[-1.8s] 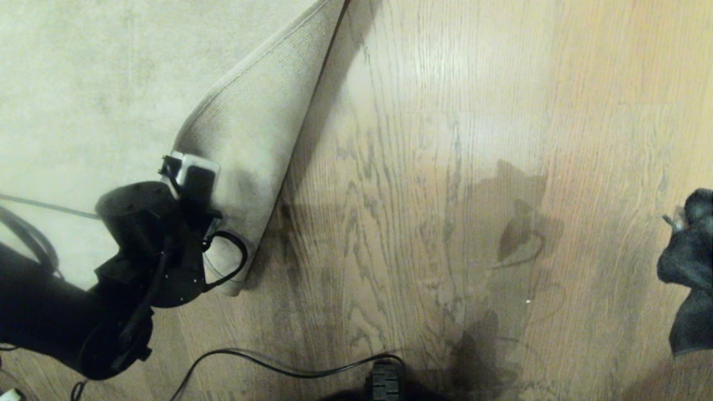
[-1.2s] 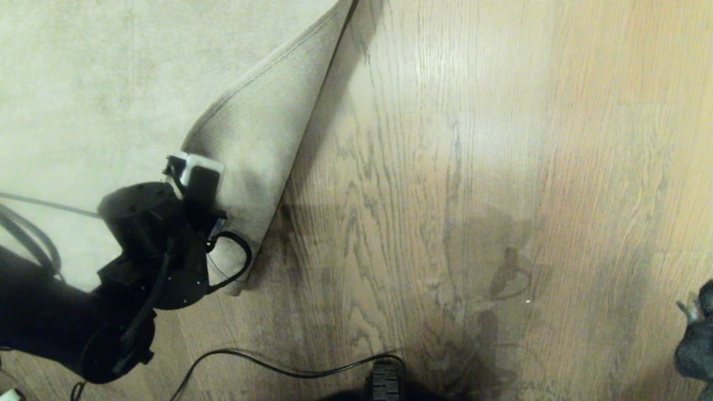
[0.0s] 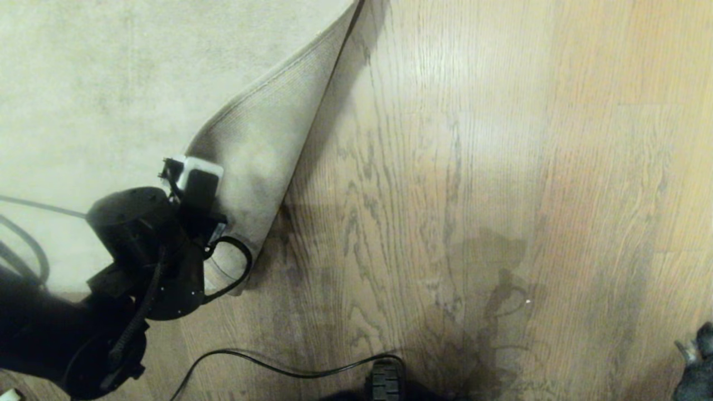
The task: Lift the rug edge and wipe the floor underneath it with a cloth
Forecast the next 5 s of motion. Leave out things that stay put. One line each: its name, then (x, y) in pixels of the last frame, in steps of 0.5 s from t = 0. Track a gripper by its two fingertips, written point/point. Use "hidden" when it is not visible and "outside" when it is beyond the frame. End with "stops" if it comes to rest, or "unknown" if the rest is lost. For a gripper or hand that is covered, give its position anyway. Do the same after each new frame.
light grey-green rug: (155, 134) (156, 133) (157, 132) (158, 131) (160, 130) (162, 129) (178, 136) (194, 143) stops
robot's left gripper: (187, 213)/(193, 215) (191, 213)/(197, 214) (179, 198)/(185, 199) (174, 187)/(180, 188) (169, 184)/(193, 188) (135, 162)/(199, 170) (98, 135)/(189, 145) (85, 131)/(188, 144) (115, 150)/(192, 161) (141, 172)/(144, 173) (80, 244)/(82, 244)

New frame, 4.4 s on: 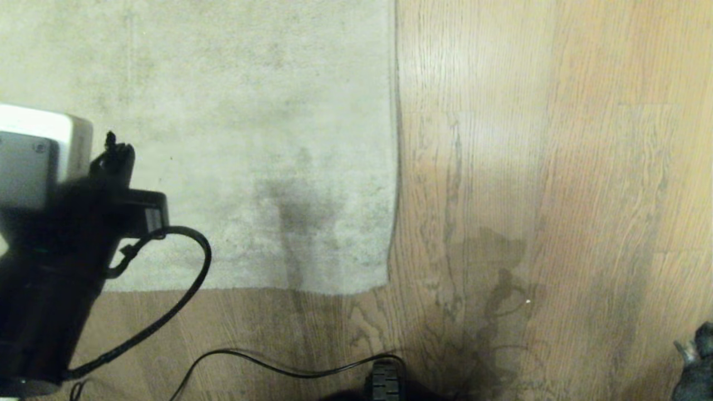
robot's left gripper: (142, 169)/(155, 171) (98, 223)/(101, 223) (60, 313)/(63, 314) (196, 331)/(197, 333) (300, 351)/(301, 353) (342, 346)/(343, 347) (352, 293)/(353, 294) (350, 292)/(351, 293) (344, 291)/(344, 292) (323, 283)/(324, 284) (197, 291)/(198, 292)

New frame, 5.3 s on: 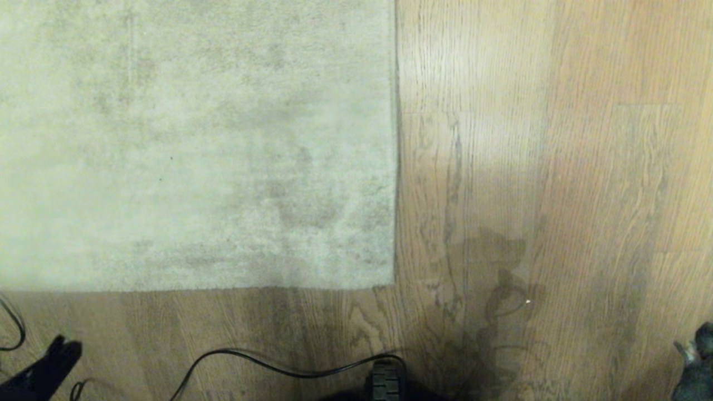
light grey-green rug: (197, 145) (197, 145) (197, 145) (197, 145) (197, 145) (197, 145) (197, 145) (192, 145) (177, 144) (162, 144) (148, 144)
robot's left gripper: (93, 361)/(95, 361) outside outside stops

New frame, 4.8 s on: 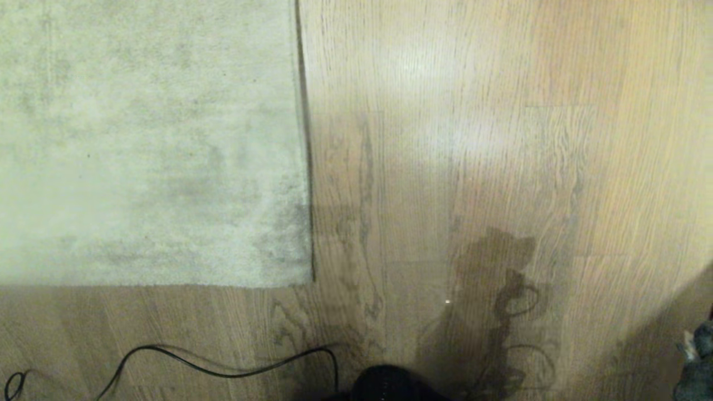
light grey-green rug: (153, 144) (140, 144) (133, 144) stops
grey and white cloth: (700, 366) (700, 368) (700, 369) (700, 369) (700, 369) (688, 326) (670, 254) (641, 182) (605, 129) (601, 127) (599, 125)
robot's right gripper: outside outside outside outside outside outside outside (644, 187)/(650, 186) (605, 139)/(609, 138) (596, 140)/(619, 138) (589, 139)/(633, 135)

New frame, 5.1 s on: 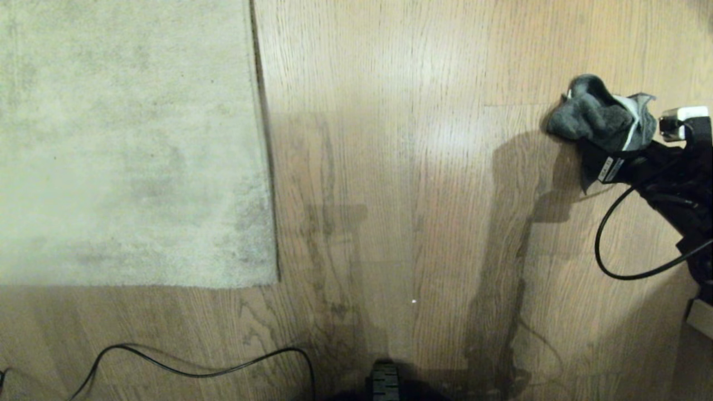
robot's right gripper: (589, 137)/(637, 133) (605, 144)/(663, 138) (631, 202)/(700, 196) (691, 254)/outside outside outside outside outside outside outside outside

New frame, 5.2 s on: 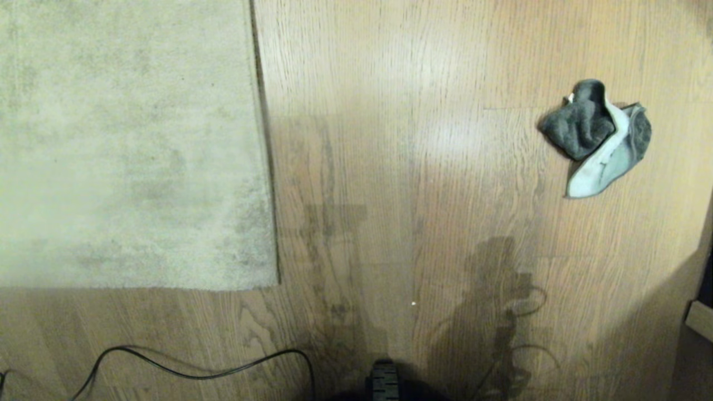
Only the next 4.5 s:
light grey-green rug: (133, 144) (133, 144) (137, 148) (142, 152) (145, 156) (149, 161) (152, 166) (157, 173) (164, 183) (172, 194)
grey and white cloth: (598, 135) (598, 135) (578, 151) (557, 168) (540, 185) (526, 201) (513, 217) (503, 233) (495, 250) (490, 265)

